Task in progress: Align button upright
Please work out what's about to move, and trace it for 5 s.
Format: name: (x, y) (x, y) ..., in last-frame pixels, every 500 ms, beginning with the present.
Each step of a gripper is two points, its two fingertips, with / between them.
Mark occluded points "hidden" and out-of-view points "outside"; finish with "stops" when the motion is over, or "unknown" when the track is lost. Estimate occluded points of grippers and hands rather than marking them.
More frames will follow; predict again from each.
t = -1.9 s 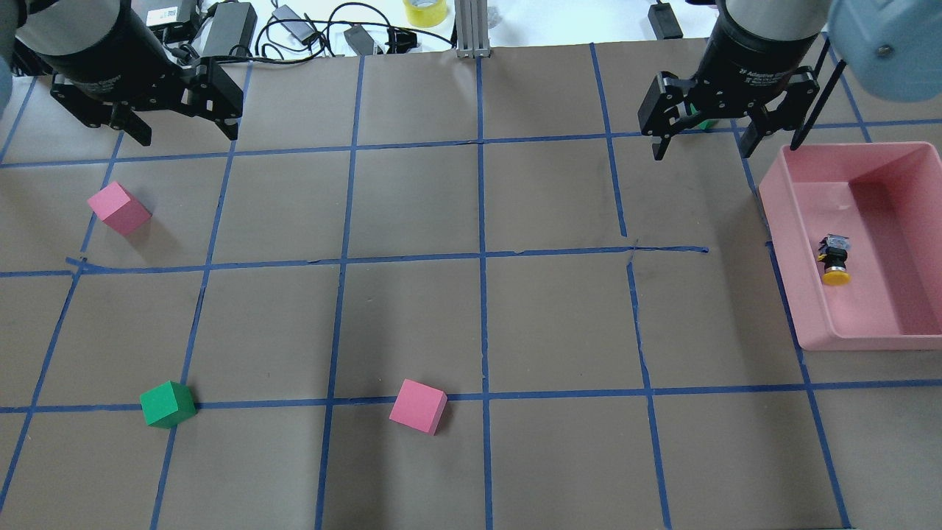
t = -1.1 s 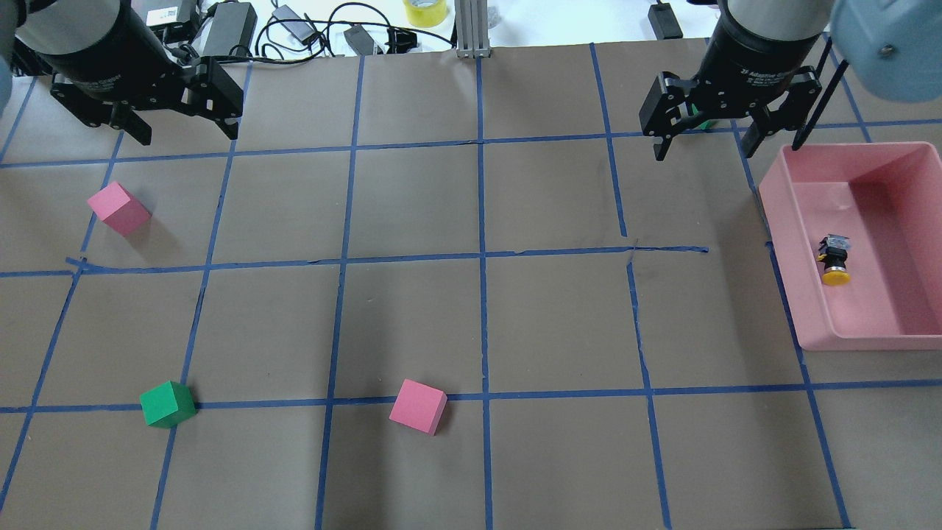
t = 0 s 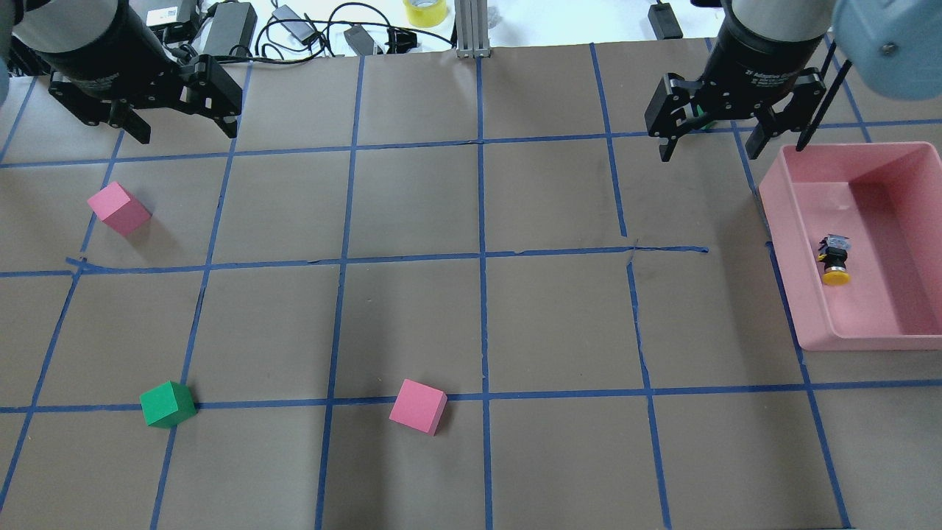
yellow-capped black push button: (835, 259) (835, 259) (835, 259) (835, 259) (835, 259) (835, 259) (843, 258) (839, 229) (828, 189) (798, 154) (658, 156)
robot's right gripper: (677, 153)/(756, 150) (794, 150)/(868, 146) (849, 203)/(913, 204) (834, 232)/(896, 242) (824, 241)/(884, 252) (815, 253)/(872, 264) (823, 260)/(853, 266) (848, 251)/(875, 256) (868, 218)/(898, 221) (762, 155)/(791, 150) (606, 156)/(630, 147)

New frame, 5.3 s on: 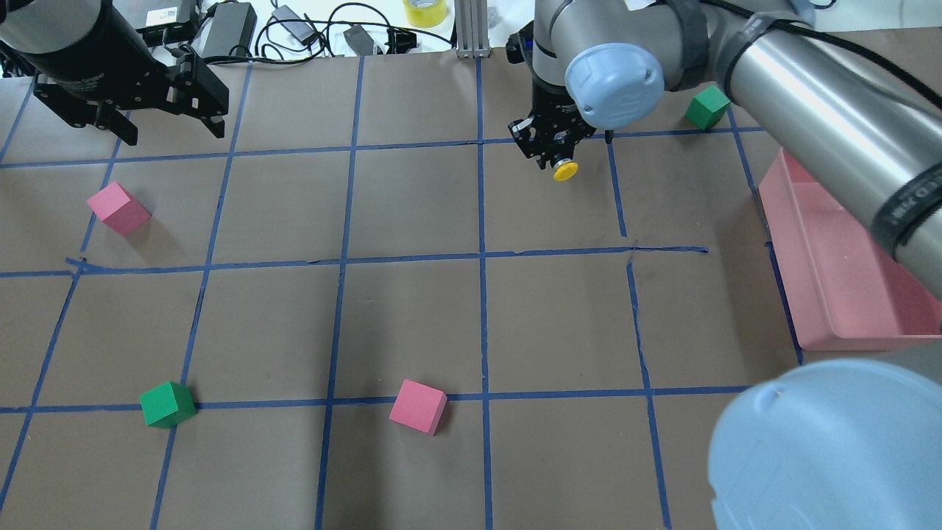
yellow-capped black push button: (561, 158) (508, 179) (485, 193) (470, 203) (465, 209) stops
robot's left gripper: (139, 139)/(219, 131) (139, 139)/(219, 131) (140, 140)/(219, 132) (139, 140)/(219, 132) (141, 141)/(220, 133) (181, 152)/(251, 144) (217, 176)/(278, 169) (250, 193)/(308, 184) (316, 202)/(371, 195) (357, 192)/(411, 190) (366, 187)/(421, 183)
robot's right gripper: (535, 166)/(558, 158) (488, 186)/(510, 180) (465, 200)/(487, 196) (458, 206)/(479, 203) (452, 212)/(475, 209) (444, 207)/(489, 200) (476, 193)/(529, 178) (574, 194)/(631, 171) (622, 205)/(677, 179) (680, 189)/(741, 164) (688, 164)/(765, 148)

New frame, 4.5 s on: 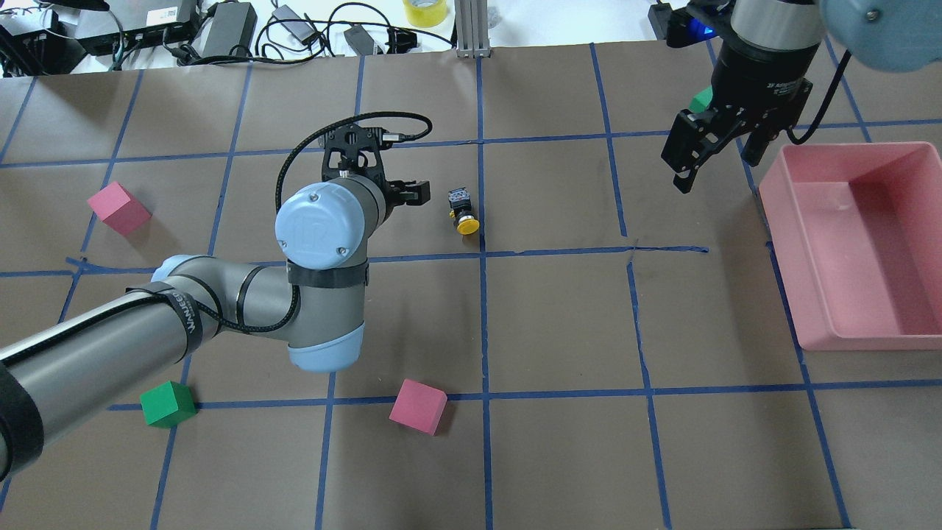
robot's left gripper: (357, 191)/(412, 189) (367, 187)/(421, 183) (395, 196)/(447, 191) (391, 185)/(445, 180) (385, 160)/(441, 153) (375, 160)/(430, 152) (376, 165)/(430, 159) (375, 185)/(429, 180) (387, 197)/(439, 184) (414, 205)/(463, 185) (439, 211)/(486, 193)
robot's right gripper: (681, 188)/(743, 164) (688, 163)/(766, 147) (681, 160)/(766, 153) (679, 162)/(764, 157) (703, 169)/(788, 159) (705, 181)/(792, 169) (679, 164)/(763, 155) (674, 131)/(756, 124) (672, 132)/(753, 125) (645, 144)/(725, 133) (641, 149)/(720, 138)

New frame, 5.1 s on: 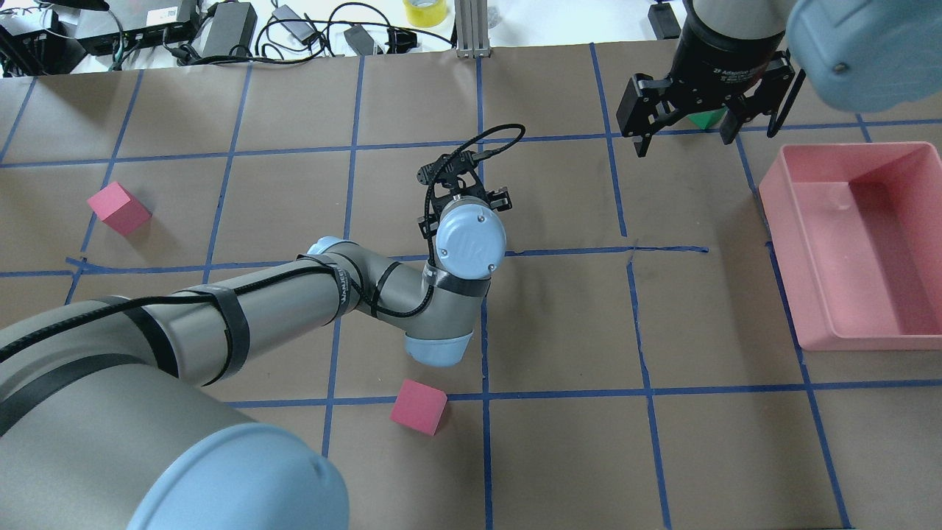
yellow-capped black push button: hidden hidden (464, 212) (464, 212) hidden hidden hidden hidden hidden (500, 203) (483, 216)
robot's left gripper: (439, 213)/(487, 196) (440, 225)/(486, 214) (442, 228)/(488, 220) (446, 227)/(485, 221) (451, 223)/(483, 217) (457, 219)/(479, 215) (453, 177)/(475, 174) (436, 174)/(459, 169) (448, 195)/(467, 180) (497, 209)/(504, 185) (498, 226)/(502, 204)
robot's right gripper: (642, 150)/(721, 138) (656, 151)/(735, 142) (660, 154)/(739, 145) (662, 153)/(740, 144) (662, 151)/(741, 142) (665, 151)/(744, 142) (666, 149)/(745, 140) (666, 149)/(745, 140) (667, 147)/(747, 140) (667, 149)/(747, 141) (668, 157)/(747, 150)

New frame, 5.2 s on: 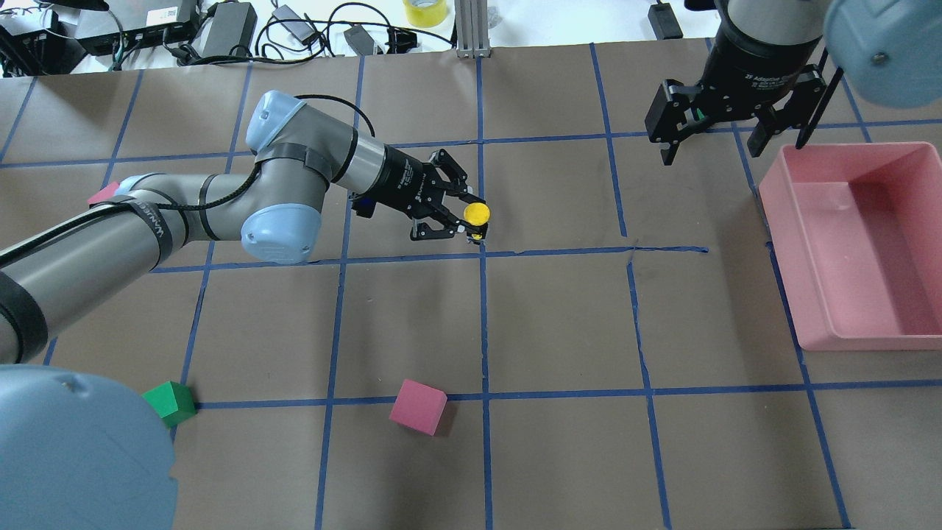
yellow-capped black push button: (475, 222) (471, 231) (474, 236) (477, 241) stops
robot's left gripper: (481, 229)/(486, 206) (474, 241)/(478, 219) (477, 245)/(481, 224) (478, 247)/(483, 226) (473, 246)/(483, 205) (427, 216)/(454, 169) (350, 204)/(395, 184) (270, 184)/(329, 174) (212, 134)/(283, 128) (200, 144)/(274, 137) (205, 140)/(282, 134)
robot's right gripper: (668, 158)/(748, 151) (669, 159)/(748, 152) (668, 162)/(748, 155) (668, 163)/(748, 155) (666, 163)/(746, 155) (667, 163)/(746, 155) (667, 165)/(746, 158) (667, 165)/(746, 158) (665, 165)/(744, 158) (655, 163)/(733, 156) (638, 162)/(715, 158)

